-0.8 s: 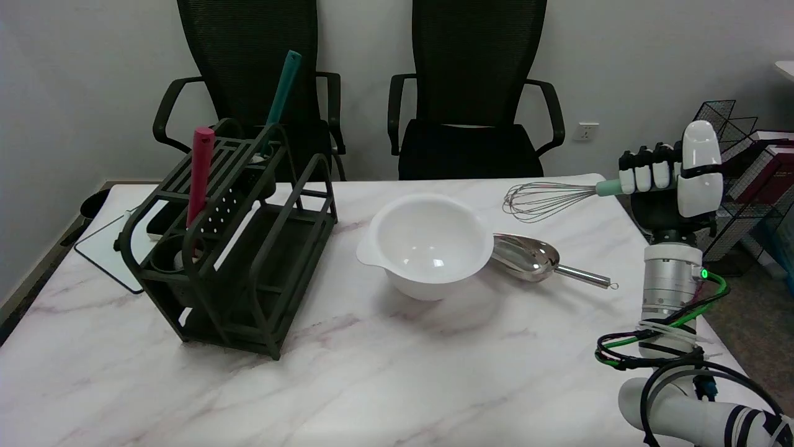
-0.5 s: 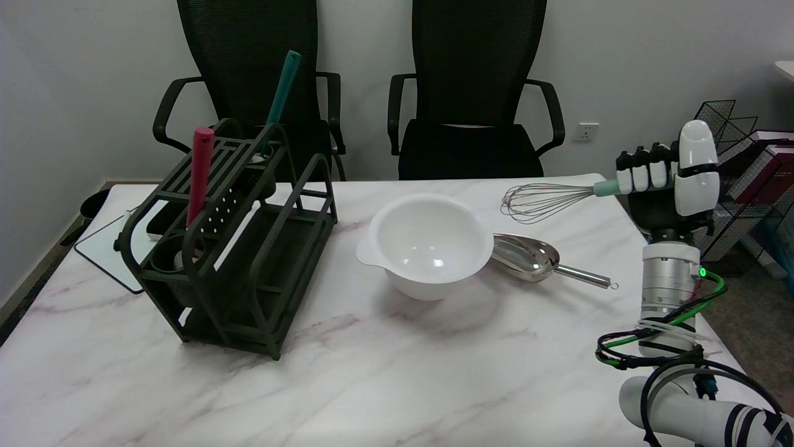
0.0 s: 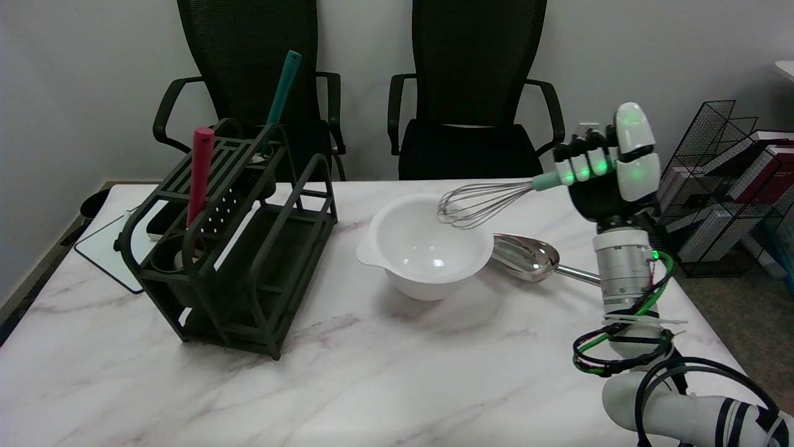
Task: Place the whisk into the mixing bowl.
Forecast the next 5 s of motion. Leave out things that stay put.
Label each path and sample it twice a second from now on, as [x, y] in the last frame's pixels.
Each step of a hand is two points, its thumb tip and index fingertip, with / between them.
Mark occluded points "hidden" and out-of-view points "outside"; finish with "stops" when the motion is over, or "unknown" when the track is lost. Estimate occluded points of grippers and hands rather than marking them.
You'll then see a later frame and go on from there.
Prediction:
wire whisk with mint green handle: [525, 189] [459, 212] [455, 211] [452, 209] [459, 213] [469, 221] [473, 231] [473, 239] [466, 245] stops
five-fingered robot hand: [629, 107]/[617, 161] [537, 119]/[540, 170] [524, 118]/[530, 168] [511, 117]/[520, 166] [511, 123]/[521, 170] [516, 134]/[527, 180] [517, 147]/[528, 192] [516, 160]/[521, 183] [514, 173]/[501, 145] [561, 165]/[552, 122] [633, 164]/[633, 135]

